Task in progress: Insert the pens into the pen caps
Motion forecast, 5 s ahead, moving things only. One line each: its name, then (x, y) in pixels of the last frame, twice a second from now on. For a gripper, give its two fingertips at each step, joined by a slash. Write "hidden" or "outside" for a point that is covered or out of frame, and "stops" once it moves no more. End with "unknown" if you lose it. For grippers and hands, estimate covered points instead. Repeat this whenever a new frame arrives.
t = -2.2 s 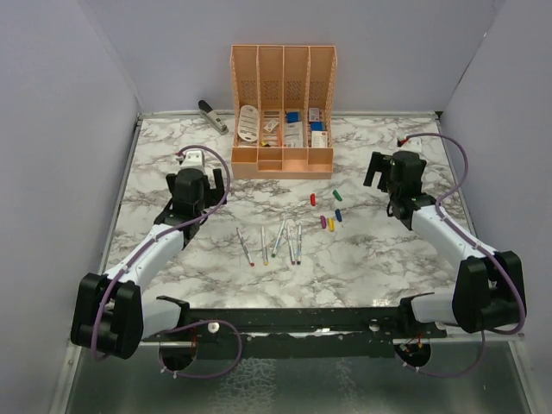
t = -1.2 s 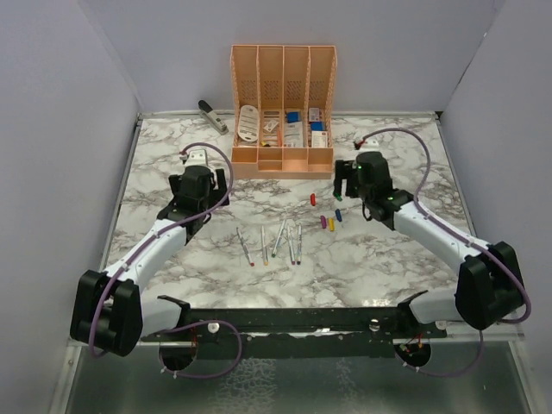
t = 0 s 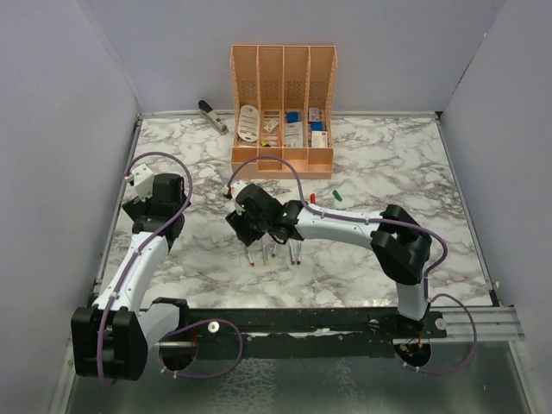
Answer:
white pen with red end: (245, 247) (245, 247) (245, 247) (246, 245) (255, 227) (273, 186) (286, 164) (279, 160) (270, 166) stops
robot's left gripper: (146, 217)/(172, 199) (144, 218)/(172, 199) (144, 217)/(172, 199) (145, 216)/(173, 199) (146, 214)/(174, 198) (177, 196)/(201, 190) (244, 168)/(260, 179) (267, 177)/(274, 193) (272, 177)/(278, 190) (275, 175)/(278, 182) (277, 178)/(277, 179)
robot's right gripper: (239, 237)/(250, 226) (238, 243)/(247, 233) (236, 248)/(245, 239) (243, 245)/(244, 243) (241, 241)/(242, 240) (271, 170)/(272, 170) (289, 160)/(290, 159) (277, 157)/(278, 157) (269, 164)/(270, 164) stops

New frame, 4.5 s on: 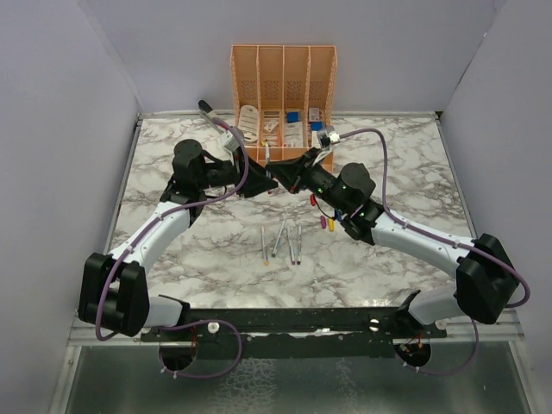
white pen with red end: (268, 167) (268, 167) (266, 168) (256, 172) (255, 179) (256, 187) (256, 190) (257, 191) (257, 192) (258, 189) (261, 184)
robot's left gripper: (275, 175)/(278, 182) (277, 178)/(277, 179) (274, 180)/(275, 180) (261, 183)/(262, 183) (261, 190)/(262, 190) (260, 201)/(261, 201) stops
robot's right gripper: (267, 165)/(268, 165) (267, 165)/(268, 164) (262, 171)/(278, 159) (280, 155)/(306, 149) (286, 186)/(307, 183) (299, 200)/(315, 200) (302, 198)/(317, 198) (305, 197)/(319, 197) (305, 197)/(316, 197) (307, 199)/(315, 199) (310, 200)/(312, 200)

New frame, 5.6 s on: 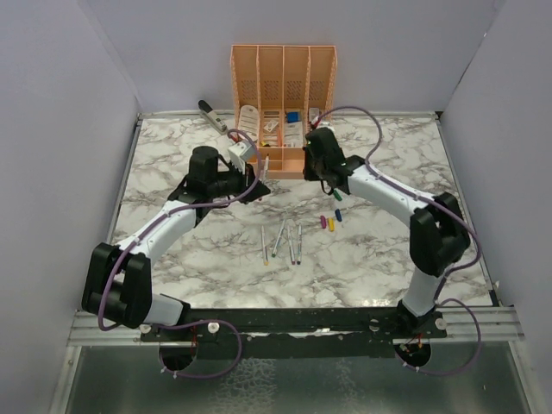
white pen with red end: (264, 178) (290, 185) (300, 179) (303, 181) (305, 180) (305, 177) (305, 175) (304, 174) (303, 171) (301, 167) (298, 161)
red pen cap: hidden (322, 137) (320, 135) (314, 143) (312, 143) (311, 144) (310, 144) (309, 145) (306, 146) (303, 147) (299, 140)
robot's left gripper: (269, 189)/(270, 189) (296, 194)/(296, 194) (305, 191)/(306, 192) (308, 194)/(309, 194) (310, 193)/(310, 194) (310, 190)/(310, 191) (310, 188)/(311, 189) (310, 187)/(311, 188) (310, 184)/(310, 185) (309, 178)/(309, 179) (305, 169)/(306, 170)
robot's right gripper: (307, 171)/(308, 171) (321, 137)/(323, 136) (320, 131)/(321, 130) (315, 139)/(316, 138) (312, 140)/(313, 139) (311, 140)/(312, 139) (311, 140)/(312, 139) (310, 141)/(311, 141) (306, 144)/(307, 144) (303, 145)/(304, 144) (297, 141)/(298, 140)

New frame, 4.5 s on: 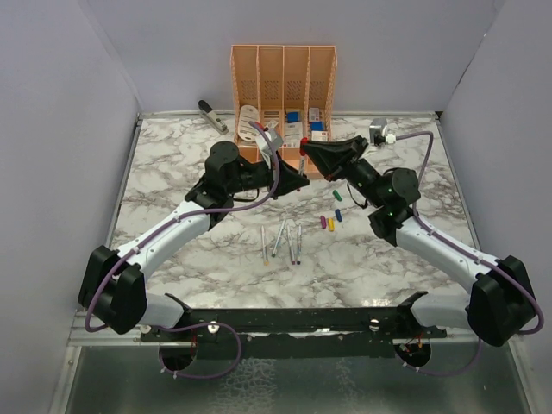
white pen with red end: (301, 167) (298, 161) (294, 160) (276, 170) (255, 182) (236, 193) (238, 203) (240, 210) (240, 210) (240, 210) hidden
red pen cap: (303, 147) (299, 140) (295, 140) (278, 151) (256, 164) (235, 170) hidden hidden hidden hidden hidden
robot's left gripper: (309, 178)/(309, 179) (305, 169)/(306, 170) (300, 169)/(301, 170) (281, 186)/(282, 187) (250, 185)/(252, 186) (243, 208)/(244, 208) (237, 216)/(247, 215) (236, 214)/(249, 212) (234, 194)/(247, 193) (241, 219)/(253, 219) (255, 234)/(266, 236)
robot's right gripper: (303, 145)/(304, 144) (297, 141)/(298, 140) (293, 140)/(294, 139) (279, 150)/(302, 136) (302, 123)/(333, 115) (301, 135)/(332, 129) (300, 138)/(331, 133) (298, 146)/(329, 141) (296, 184)/(323, 180) (305, 204)/(327, 203) (308, 206)/(330, 205)

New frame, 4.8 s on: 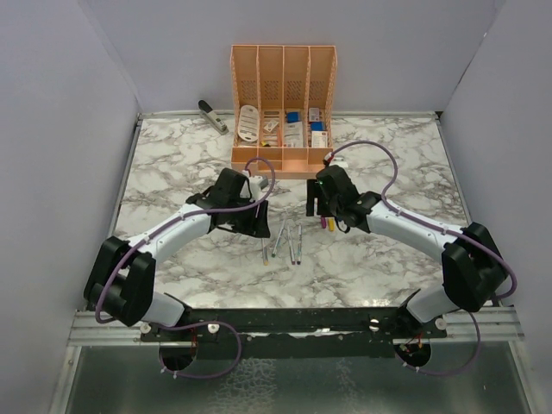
robot's left gripper: (258, 231)/(269, 234) (255, 240)/(266, 242) (257, 240)/(268, 243) (258, 238)/(268, 241) (255, 237)/(264, 240) (256, 243)/(264, 247) (257, 254)/(265, 257) (257, 253)/(265, 256) (255, 253)/(263, 255) stops

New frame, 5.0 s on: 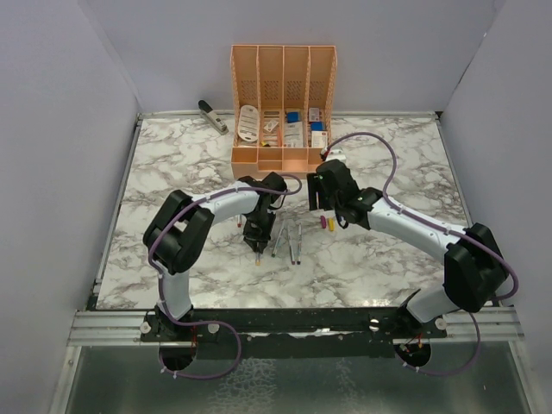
white pen with yellow end: (258, 246) (257, 242) (260, 213) (258, 186) (263, 167) (271, 166) stops
robot's left gripper: (256, 251)/(261, 252) (258, 248)/(261, 249) (257, 219)/(260, 219) (255, 186)/(258, 187) (263, 170)/(265, 171) (273, 171)/(275, 172) stops
robot's right gripper: (312, 198)/(333, 194) (310, 197)/(331, 194) (310, 198)/(330, 196) (310, 193)/(329, 191) (325, 198)/(342, 198) (333, 220)/(342, 220) (329, 222)/(338, 222) stops

